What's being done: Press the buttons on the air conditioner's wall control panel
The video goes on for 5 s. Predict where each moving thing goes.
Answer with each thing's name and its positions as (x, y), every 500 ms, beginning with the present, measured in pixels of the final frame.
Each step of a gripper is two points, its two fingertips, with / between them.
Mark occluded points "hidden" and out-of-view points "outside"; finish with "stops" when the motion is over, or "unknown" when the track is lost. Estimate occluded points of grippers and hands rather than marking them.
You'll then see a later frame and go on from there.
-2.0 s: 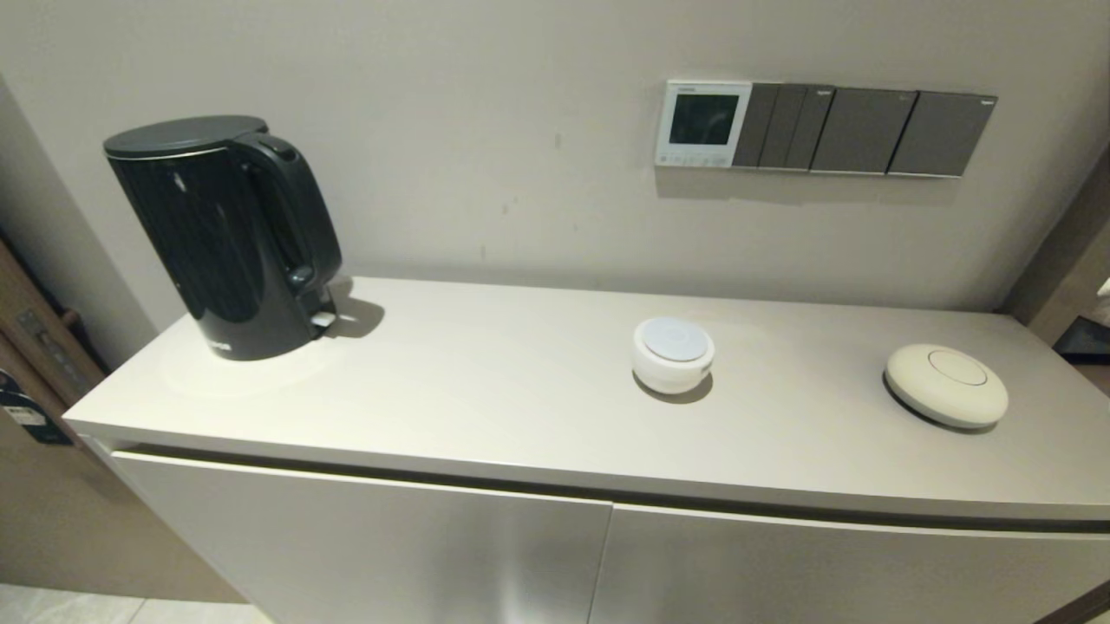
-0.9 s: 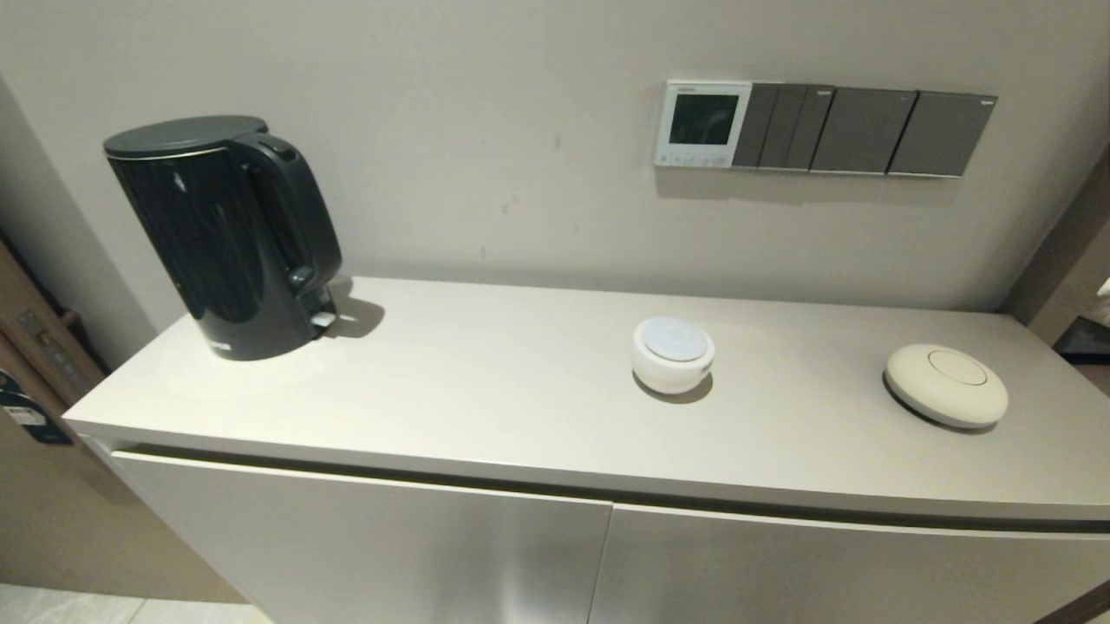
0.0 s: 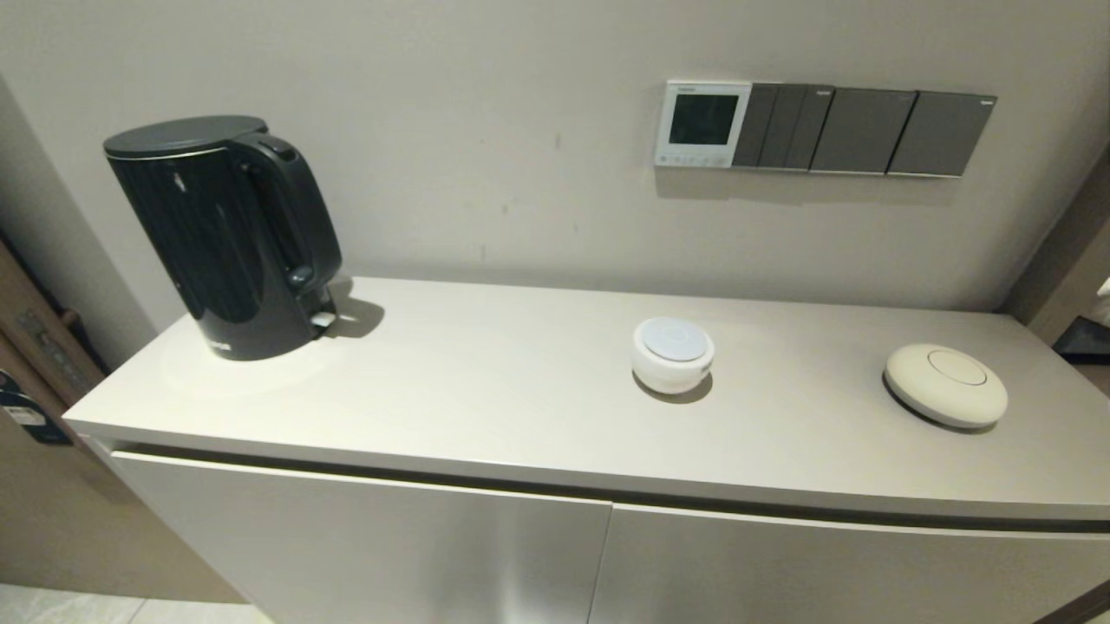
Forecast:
robot's right gripper: outside outside (899, 85)/(903, 85) (815, 86)/(819, 87) (736, 142)/(739, 142) (728, 158)/(731, 158) (737, 155)/(740, 156) (727, 161)/(730, 161) (721, 162)/(724, 162) (734, 140)/(737, 141) (706, 139)/(709, 139)

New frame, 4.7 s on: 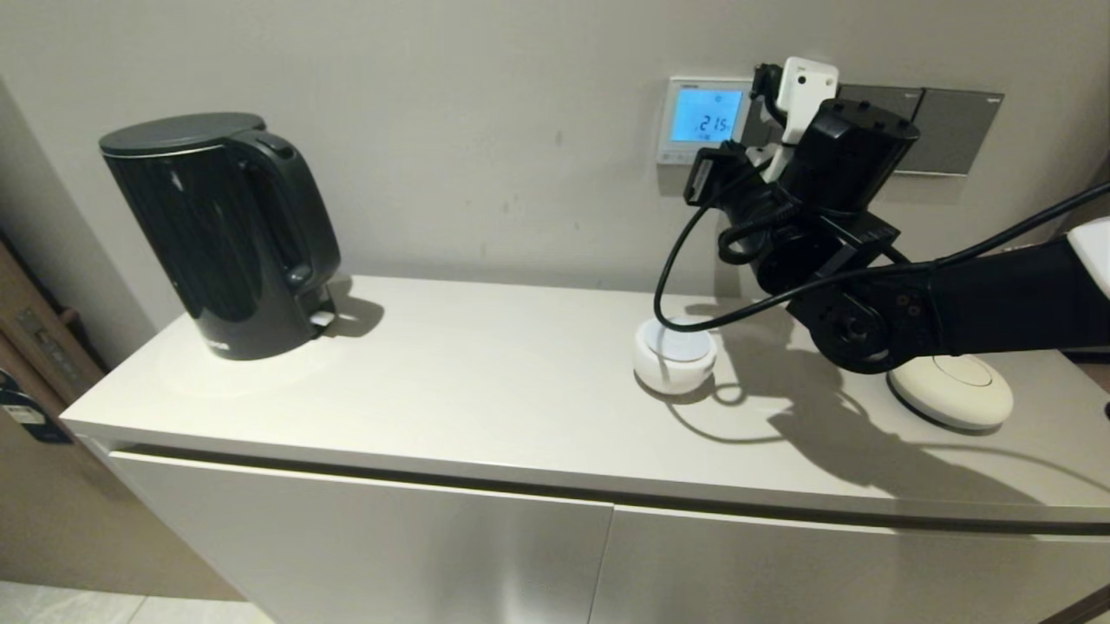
robot's right gripper: (727, 139)/(730, 139) (698, 141)/(701, 142) (685, 141)/(688, 141) (678, 149)/(681, 149) (675, 151)/(678, 152) (673, 151)/(676, 151) (676, 153)/(679, 153) (670, 155)/(673, 155) (670, 148)/(673, 149) (732, 142)/(736, 142) (908, 170)/(912, 171)

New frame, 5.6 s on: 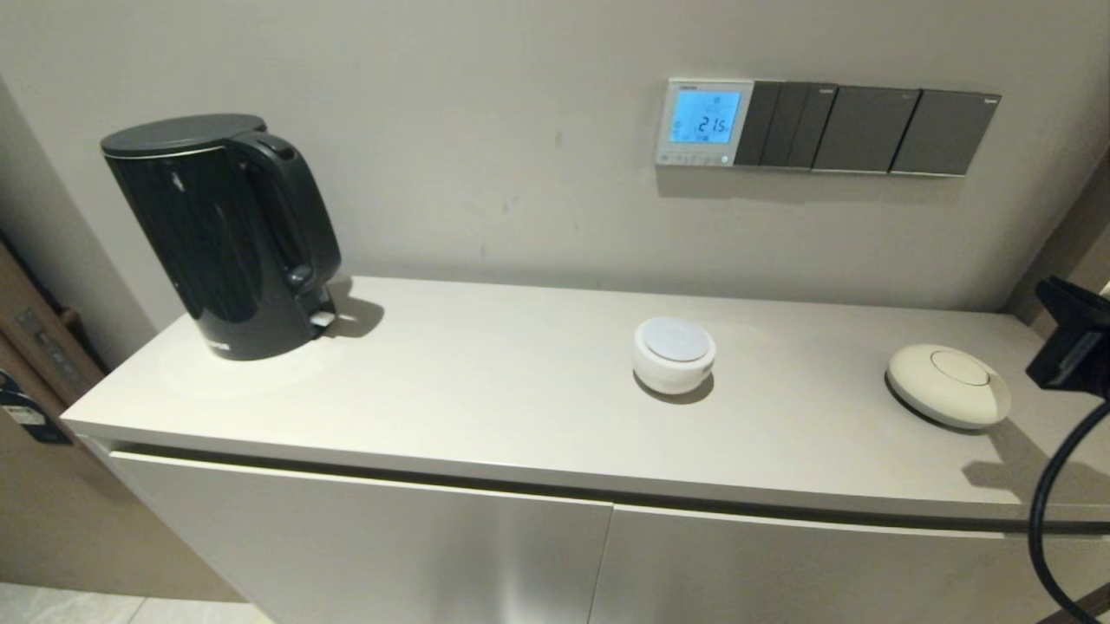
robot's right gripper: (1046, 274)/(1051, 274) (1093, 413)/(1098, 412) outside outside outside outside outside outside stops

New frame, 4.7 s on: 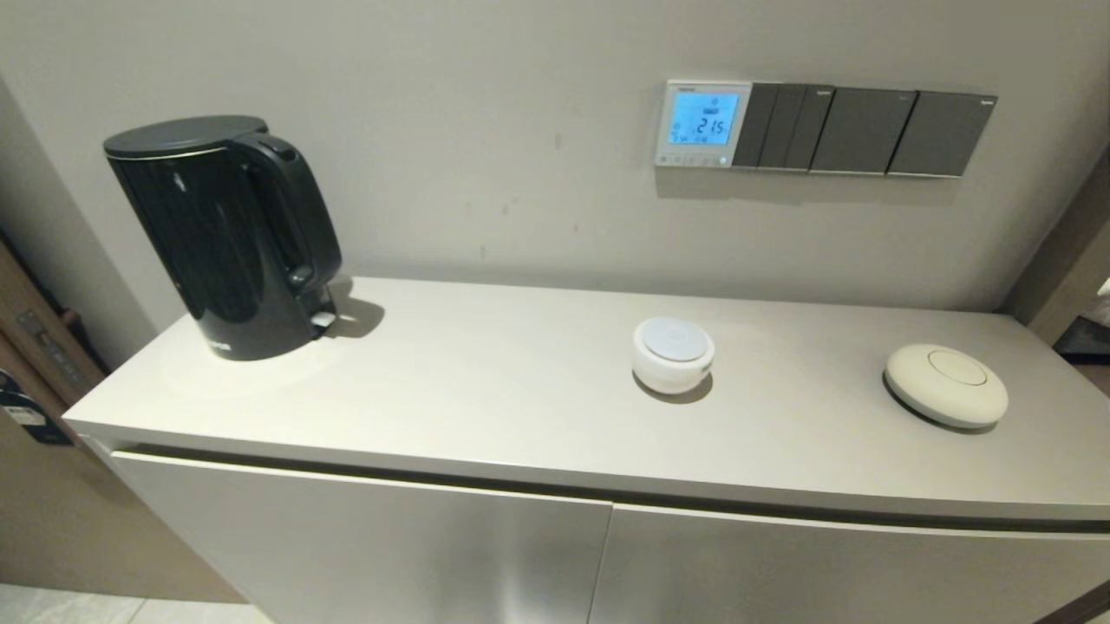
robot's right gripper: outside outside outside outside outside outside outside outside outside (1072, 253)/(1077, 253) (964, 190)/(969, 191)

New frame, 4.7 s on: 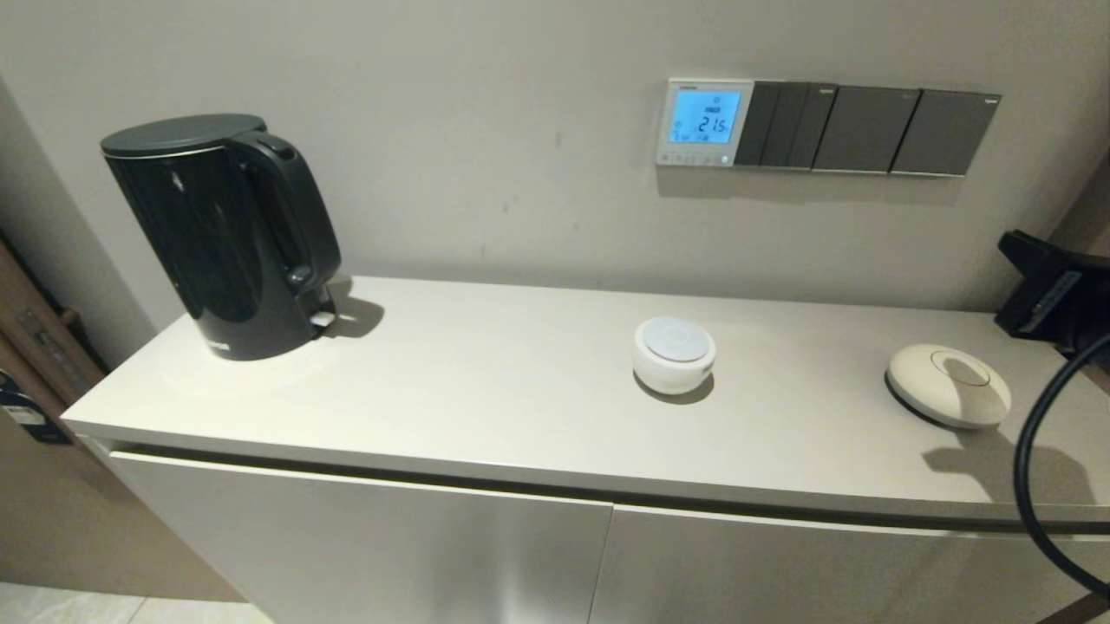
robot's right gripper: (1006, 230)/(1010, 231) (913, 155)/(917, 155) (818, 139)/(822, 139) (772, 162)/(775, 162) (749, 169)/(753, 169) (738, 166)/(741, 166) (738, 163)/(741, 163) (737, 162)/(740, 162) (732, 158)/(735, 158) stops

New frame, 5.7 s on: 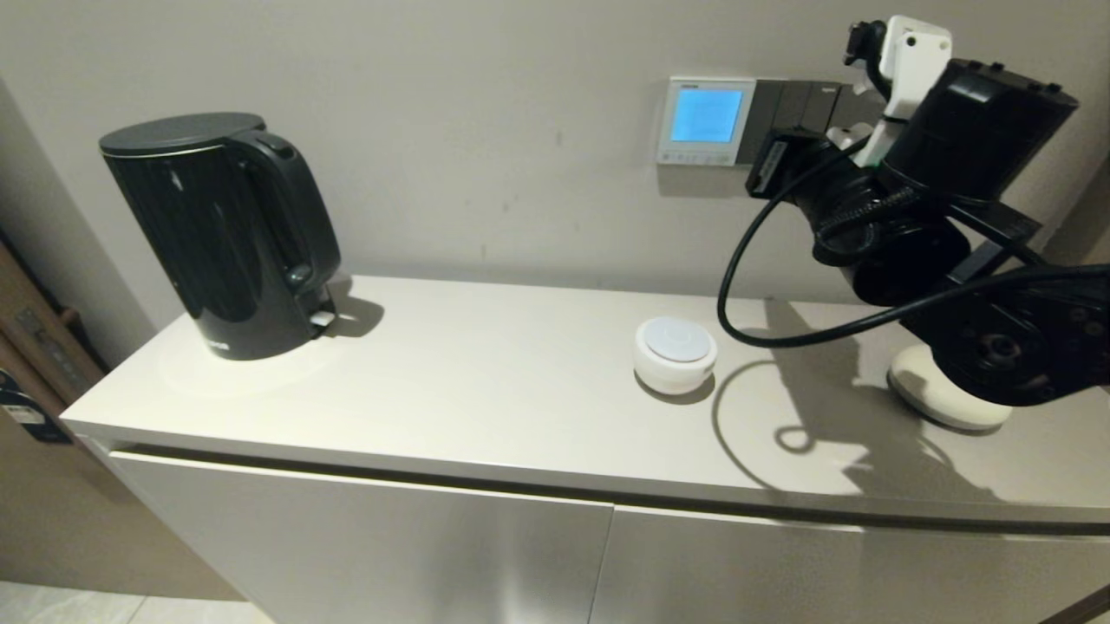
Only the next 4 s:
robot's right gripper: (792, 126)/(795, 127) (987, 181)/(992, 181) (1085, 300)/(1090, 300) (1087, 477)/(1091, 477) (1083, 621)/(1087, 621) outside stops

